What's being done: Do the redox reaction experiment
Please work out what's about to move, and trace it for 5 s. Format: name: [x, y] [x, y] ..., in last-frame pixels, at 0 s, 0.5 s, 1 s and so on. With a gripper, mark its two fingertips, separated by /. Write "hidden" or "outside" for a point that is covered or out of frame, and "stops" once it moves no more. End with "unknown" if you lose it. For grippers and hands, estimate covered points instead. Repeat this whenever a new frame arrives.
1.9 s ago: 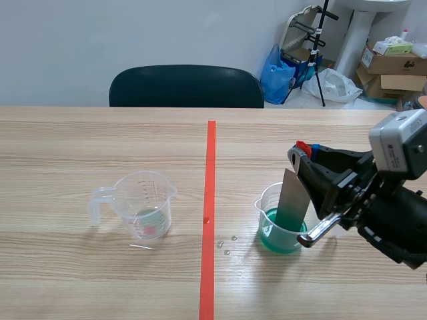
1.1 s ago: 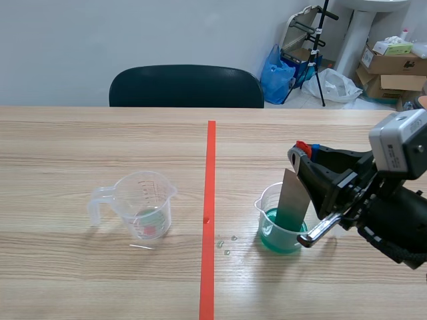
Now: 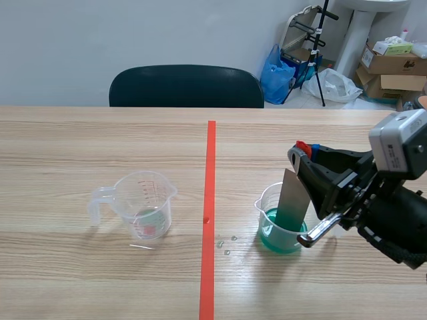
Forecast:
rectangular metal plate: [293, 203] [293, 203] [293, 203] [293, 203] [294, 198] [301, 177] [307, 160] [313, 151] [319, 141] [318, 142] [319, 145]
robot's right gripper: [298, 150]/[299, 149] [298, 150]/[299, 149] [298, 150]/[299, 149] [298, 150]/[299, 149] [300, 147]/[301, 146] [311, 113]/[313, 112] [318, 83]/[319, 82] [324, 68]/[325, 66] [329, 54]/[331, 52] stops

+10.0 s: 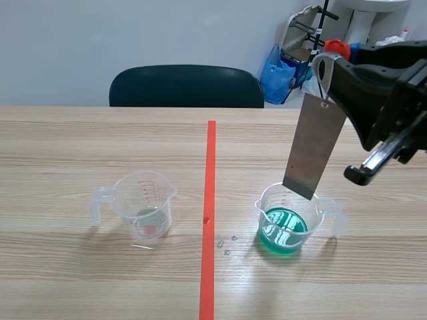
robot's left gripper: outside [91, 162]/[91, 162] [245, 185]/[245, 185] [268, 163]/[268, 163] [267, 163]/[267, 163] [182, 173]/[182, 173] outside outside outside stops

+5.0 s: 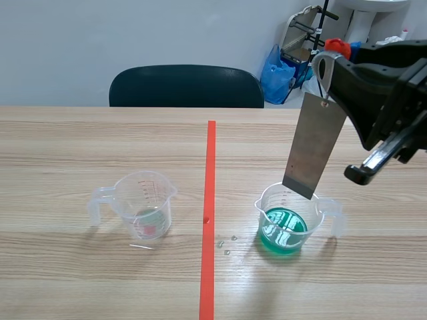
rectangular metal plate: [314, 145] [314, 145] [314, 145] [314, 145] [314, 145] [315, 146] [315, 147] [314, 152] [307, 172] [296, 189] [294, 201]
robot's right gripper: [327, 56]/[328, 55] [327, 56]/[328, 55] [327, 56]/[328, 55] [327, 56]/[328, 55] [327, 56]/[328, 55] [327, 56]/[328, 55] [327, 56]/[328, 55] [326, 62]/[328, 61] [312, 96]/[314, 96] [303, 124]/[304, 123] [301, 151]/[302, 151]

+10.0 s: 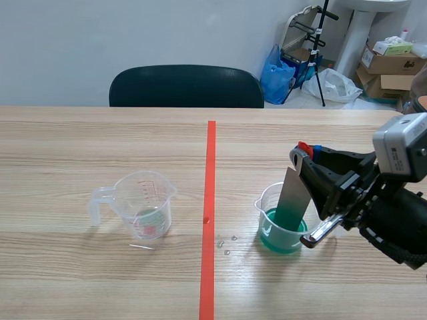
rectangular metal plate: [294, 202] [294, 202] [298, 196] [304, 188] [307, 174] [309, 156] [316, 142] [319, 137] stops
robot's right gripper: [300, 151]/[301, 150] [300, 151]/[301, 150] [308, 148]/[309, 147] [316, 126]/[317, 125] [327, 92]/[329, 91] [327, 63]/[329, 62] [332, 46]/[333, 45] [334, 44]/[336, 43] stops

